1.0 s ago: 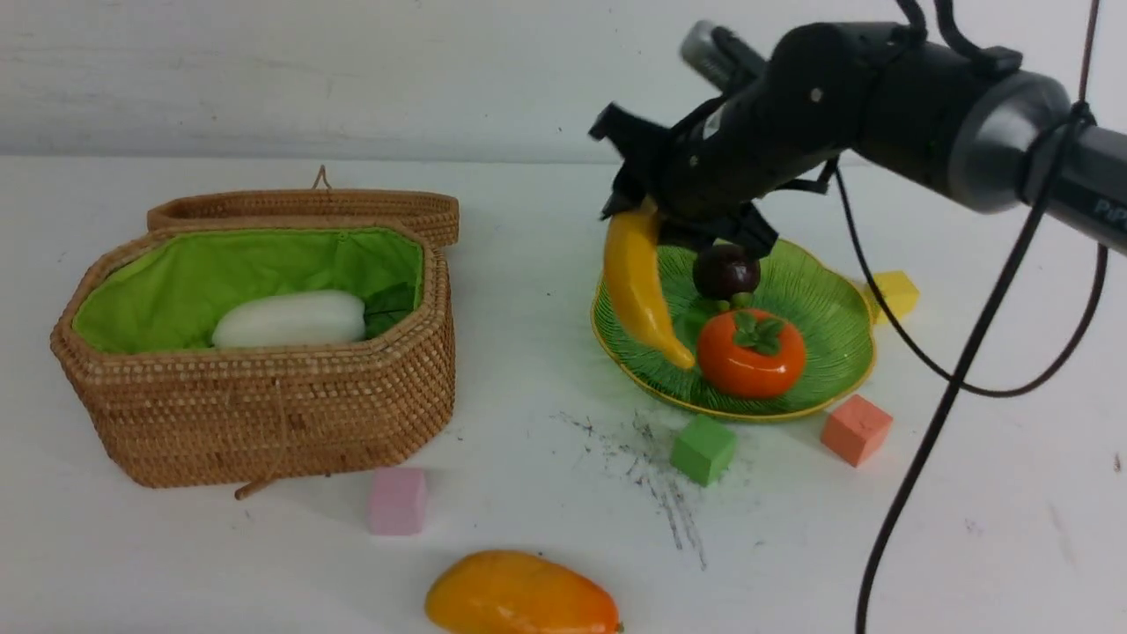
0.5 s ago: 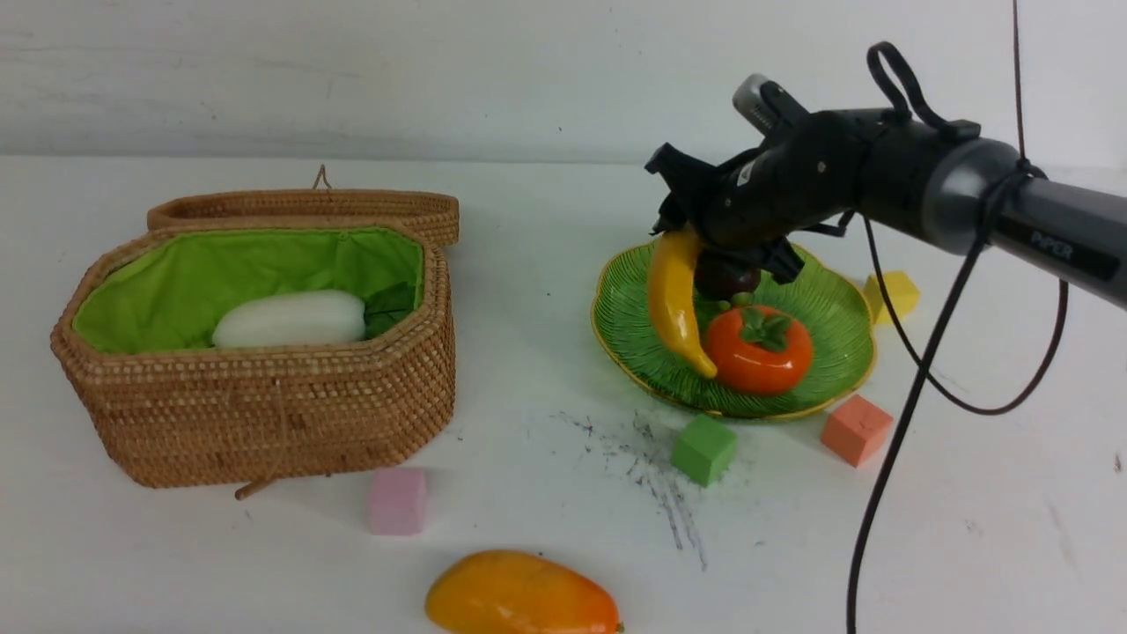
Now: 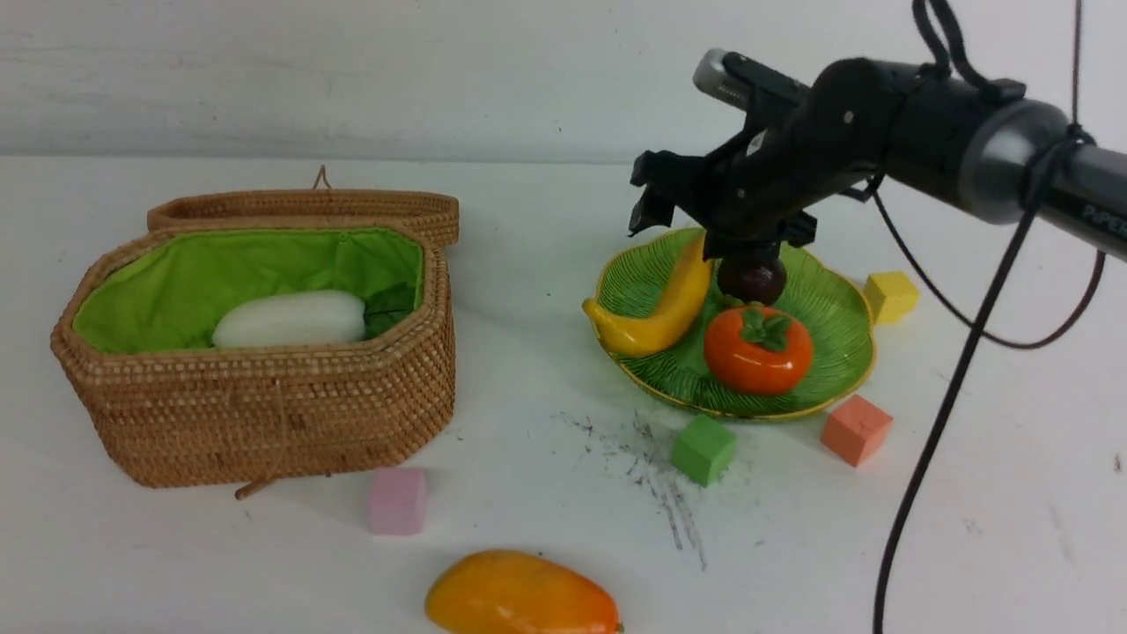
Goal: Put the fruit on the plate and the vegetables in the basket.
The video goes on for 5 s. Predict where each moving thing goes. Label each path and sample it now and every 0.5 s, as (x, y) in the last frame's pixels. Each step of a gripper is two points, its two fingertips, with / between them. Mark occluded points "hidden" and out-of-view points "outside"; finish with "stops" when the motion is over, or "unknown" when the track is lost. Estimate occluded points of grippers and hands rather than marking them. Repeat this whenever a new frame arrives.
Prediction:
orange mango: (521, 595) (521, 595) (521, 595) (521, 590) (602, 306) (801, 244) (834, 294) (825, 312) stops
robot's right gripper: (635, 220)/(702, 245) (533, 316)/(588, 277) (515, 573)/(569, 495) outside/(559, 598) (506, 429)/(568, 386) (831, 197)/(895, 227) (793, 281)/(859, 313) (839, 202)/(900, 227) (889, 202)/(889, 202) (1043, 430)/(1044, 430) outside

